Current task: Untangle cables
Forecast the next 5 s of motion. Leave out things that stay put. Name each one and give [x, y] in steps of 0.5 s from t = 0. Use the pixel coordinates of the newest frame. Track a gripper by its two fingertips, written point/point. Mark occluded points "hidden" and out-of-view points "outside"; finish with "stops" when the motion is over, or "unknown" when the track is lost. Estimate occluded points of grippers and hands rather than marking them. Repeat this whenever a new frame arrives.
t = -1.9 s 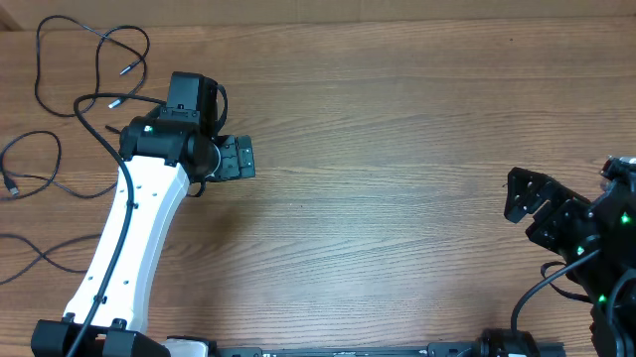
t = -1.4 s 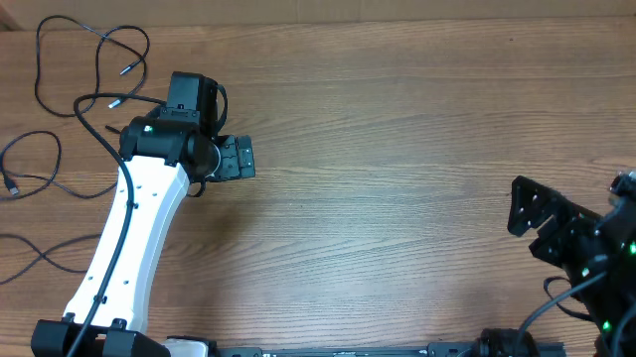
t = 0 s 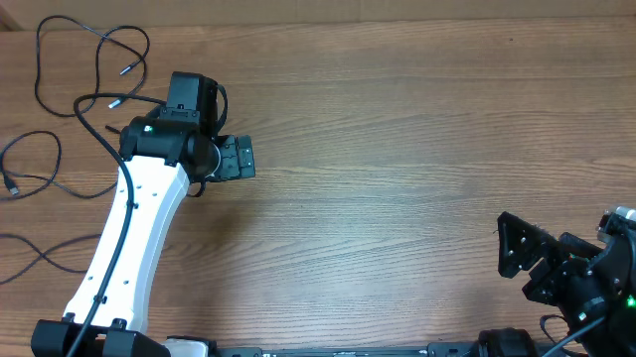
robot's left gripper: [193, 172]/[245, 163] [193, 173]/[245, 164] [194, 173]/[245, 164] [194, 173]/[245, 164] [194, 173]/[245, 164] [194, 173]/[245, 164] [194, 173]/[245, 164] [194, 173]/[245, 164] [194, 173]/[245, 164] [193, 180]/[245, 171] [191, 209]/[242, 198]
robot's right gripper: [504, 218]/[560, 235] [502, 228]/[557, 247] [490, 209]/[549, 214] [470, 199]/[526, 195] [454, 198]/[511, 186] [447, 205]/[500, 194] [452, 203]/[506, 195] stops

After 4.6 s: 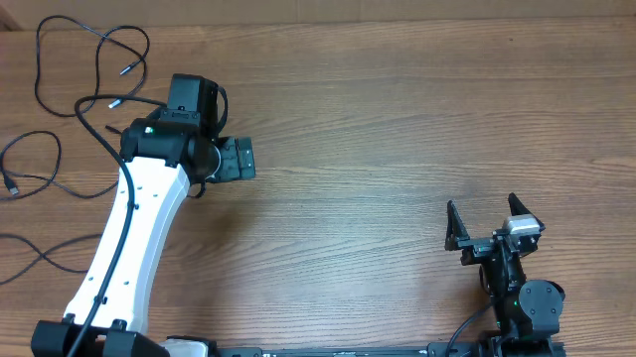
robot's left gripper: [194, 172]/[246, 163] [189, 222]/[240, 211] [185, 214]/[235, 212] [185, 203]/[236, 207] [175, 210]/[227, 209] [162, 213]/[215, 206] stops

